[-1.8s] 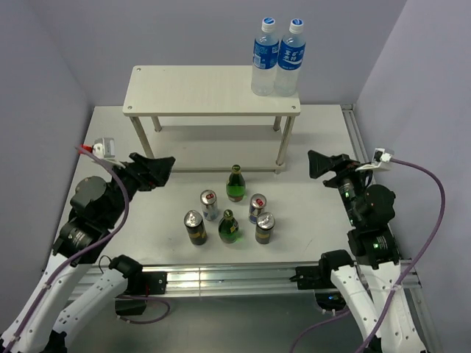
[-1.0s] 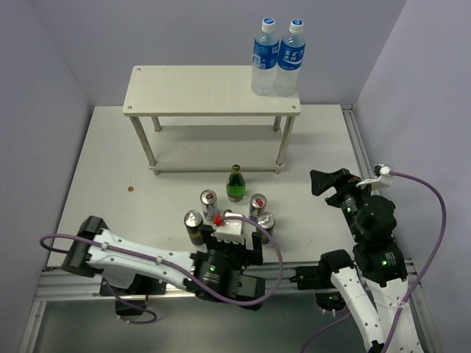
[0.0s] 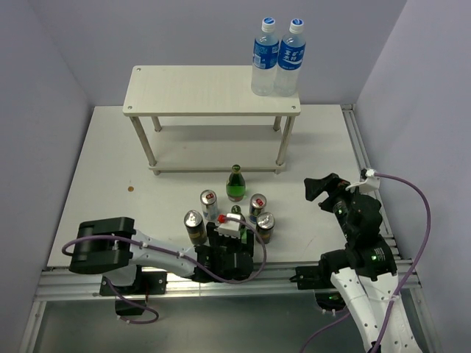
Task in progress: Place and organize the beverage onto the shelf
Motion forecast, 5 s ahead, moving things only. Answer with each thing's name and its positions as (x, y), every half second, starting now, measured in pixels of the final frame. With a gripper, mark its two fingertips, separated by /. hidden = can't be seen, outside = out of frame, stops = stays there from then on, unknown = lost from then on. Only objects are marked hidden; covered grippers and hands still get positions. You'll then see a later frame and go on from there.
green glass bottle: (234, 225) (236, 221) (236, 219) (236, 219) (237, 219) (238, 208) (203, 124) (166, 77) (148, 66) (144, 70) (145, 71)
robot's left gripper: (225, 228)/(250, 232) (224, 224)/(248, 228) (223, 218)/(247, 221) (226, 211)/(244, 212) (225, 215)/(244, 216) (226, 216)/(247, 219) (200, 133)/(224, 135) (146, 75)/(171, 71) (140, 81)/(163, 78) (134, 85)/(157, 81) (136, 86)/(163, 81)

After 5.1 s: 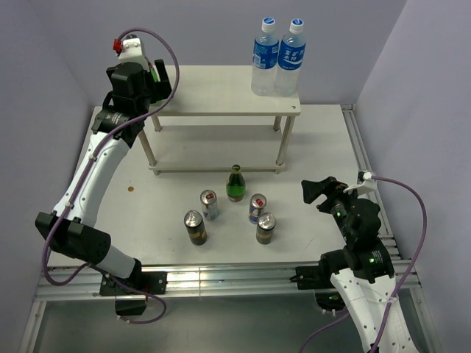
robot's left gripper: (135, 86)/(165, 80) (132, 85)/(163, 80) (148, 115)/(180, 115) (213, 184)/(235, 193) (229, 192)/(253, 198) (225, 193)/(251, 194) (229, 189)/(254, 187) (223, 189)/(249, 187) (218, 179)/(244, 178) (227, 171)/(251, 172) (233, 168)/(242, 168)

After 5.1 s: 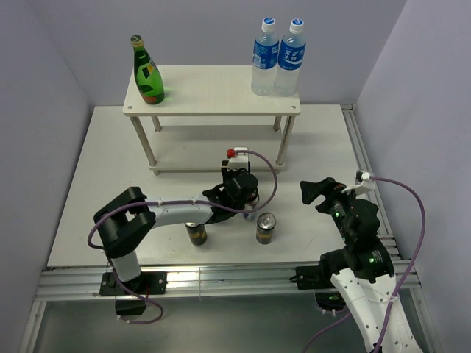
green glass bottle: hidden hidden hidden hidden (194, 97) (191, 84) hidden hidden hidden (174, 70) (174, 70)
robot's left gripper: (232, 167)/(242, 167) (227, 168)/(237, 169) (224, 150)/(235, 150) (206, 93)/(219, 93) (180, 65)/(195, 64) (178, 48)/(191, 46) (162, 42)/(174, 39) (152, 41)/(183, 34) (156, 55)/(190, 47) (174, 133)/(210, 130) (178, 222)/(206, 223)

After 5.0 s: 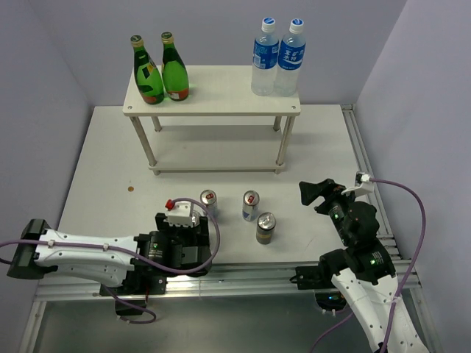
black and yellow can: (195, 227) (195, 227) (194, 221) (192, 212) hidden hidden hidden hidden hidden (171, 138) (171, 138)
robot's left gripper: (178, 222)/(206, 223) (187, 230)/(213, 231) (186, 222)/(208, 220) (192, 213)/(209, 211) (158, 165)/(175, 160) (160, 148)/(176, 144) (164, 145)/(179, 142) (164, 137)/(179, 134) (161, 138)/(184, 132) (158, 144)/(182, 138) (169, 160)/(194, 154)

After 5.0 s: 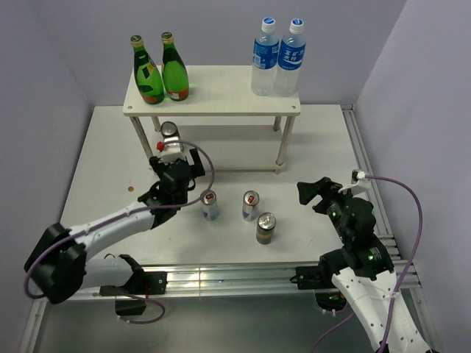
silver and blue can: (209, 205) (209, 205) (209, 205) (209, 202) (210, 198) hidden hidden hidden hidden hidden (263, 141)
robot's left gripper: (170, 162)/(195, 156) (187, 199)/(213, 199) (196, 221)/(222, 223) (199, 208)/(222, 208) (206, 186)/(220, 185) (206, 147)/(220, 145) (234, 141)/(248, 142) (256, 145)/(269, 147) (250, 144)/(272, 147) (249, 143)/(273, 147) (234, 150)/(261, 154)

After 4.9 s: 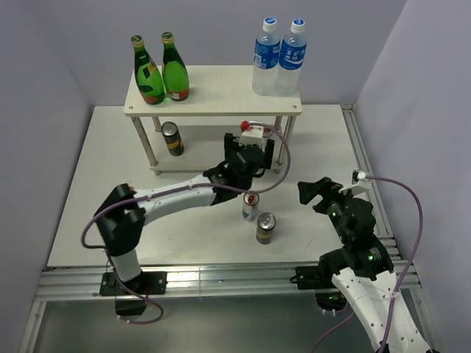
silver and blue can: (263, 141) (263, 141) (263, 141) (263, 141) (263, 141) (263, 141) (264, 141) (269, 141) (274, 141) stops
silver and blue can: (250, 206) (250, 206) (250, 206) (249, 205) (243, 198) hidden hidden (247, 141) stops
robot's left gripper: (238, 144)/(265, 148) (209, 199)/(235, 207) (223, 212)/(246, 223) (237, 204)/(258, 213) (239, 193)/(253, 197) (238, 174)/(252, 178) (240, 146)/(253, 148) (242, 142)/(256, 145) (226, 145)/(250, 149) (226, 177)/(252, 186) (246, 230)/(266, 248)
robot's right gripper: (299, 181)/(320, 188) (299, 181)/(320, 188) (299, 182)/(319, 189) (298, 182)/(319, 189) (297, 183)/(317, 189) (298, 185)/(317, 190) (302, 190)/(321, 194) stops

